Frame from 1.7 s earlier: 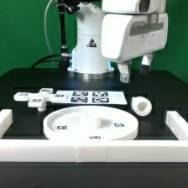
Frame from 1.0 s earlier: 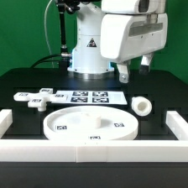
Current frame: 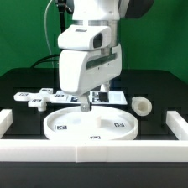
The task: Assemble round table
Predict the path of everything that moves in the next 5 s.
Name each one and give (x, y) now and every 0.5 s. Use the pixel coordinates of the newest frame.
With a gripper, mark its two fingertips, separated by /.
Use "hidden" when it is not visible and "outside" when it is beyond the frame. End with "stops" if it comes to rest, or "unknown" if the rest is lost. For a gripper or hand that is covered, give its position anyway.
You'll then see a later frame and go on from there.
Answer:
white round tabletop: (91, 125) (91, 125) (91, 125) (96, 125) (106, 127) (119, 129) (124, 129) (127, 129) stops
gripper: (85, 114)/(99, 104) (82, 127)/(96, 116) (84, 126)/(94, 118) (85, 125)/(94, 118) (103, 130)/(110, 122) (113, 130)/(119, 122) (120, 130)/(126, 122) (119, 131)/(127, 122) (117, 108)/(132, 100) (143, 95)/(159, 89) (145, 94)/(162, 87)

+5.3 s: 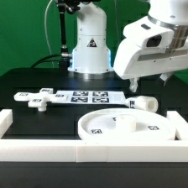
white cylindrical table leg: (142, 104) (142, 104) (142, 104) (143, 104) (144, 104) (146, 103) (147, 85) (144, 82) (140, 83) (139, 82) (132, 80)
gripper: (137, 91)/(158, 86) (137, 92)/(158, 87) (137, 96)/(158, 91) (135, 104)/(156, 101) (141, 106)/(154, 104) (141, 105)/(154, 103) (141, 85)/(154, 82) (139, 88)/(152, 85) (133, 85)/(148, 82) (130, 81)/(147, 78) (124, 79)/(141, 78)

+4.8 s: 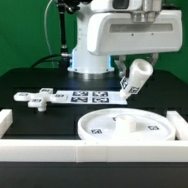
white round tabletop: (127, 128) (127, 128) (127, 128) (127, 128) (127, 128) (127, 128) (125, 128) (123, 127) stops
white cylindrical table leg: (137, 78) (125, 83) (132, 84) (139, 85) (136, 88) (135, 93) (132, 97) (130, 99) (127, 99) stops
gripper: (127, 78)/(144, 76) (115, 79)/(133, 77) (121, 81)/(140, 79) (128, 83)/(147, 81) (125, 85)/(144, 84) (124, 88)/(143, 87) (121, 96)/(139, 94) (119, 97)/(137, 96) (113, 96)/(142, 95) (107, 87)/(138, 86) (109, 84)/(139, 83)

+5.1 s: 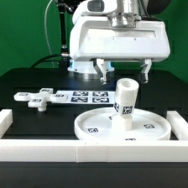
white cylindrical table leg: (126, 99) (129, 98) stops
gripper: (109, 84)/(140, 84) (119, 87)/(148, 82) (119, 82)/(148, 75) (119, 82)/(148, 76) (119, 87)/(149, 82) (116, 89)/(145, 84) (116, 89)/(145, 83) (110, 77)/(141, 73) (112, 83)/(142, 80) (111, 86)/(141, 83) (114, 93)/(144, 90)

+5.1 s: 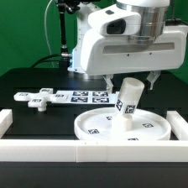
white cylindrical table leg: (130, 98) (130, 98) (129, 98) (127, 97) (126, 98) (125, 99) (127, 99) stops
gripper: (115, 94)/(144, 90) (120, 93)/(139, 91) (119, 90)/(138, 89) (117, 90)/(137, 91) (117, 89)/(136, 92) (121, 89)/(132, 93) (129, 89)/(135, 94) (124, 89)/(143, 94) (118, 91)/(147, 92) (116, 93)/(148, 91) (115, 95)/(144, 89)

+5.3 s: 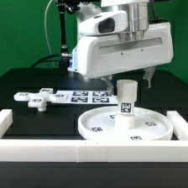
gripper: (117, 95)/(142, 89) (123, 100)/(137, 91) (124, 100)/(127, 91) (122, 99)/(124, 93) (120, 99)/(125, 93) (116, 98)/(131, 94) (115, 97)/(134, 95) (115, 96)/(135, 96) (119, 95)/(135, 98) (125, 95)/(135, 100) (121, 95)/(141, 100)

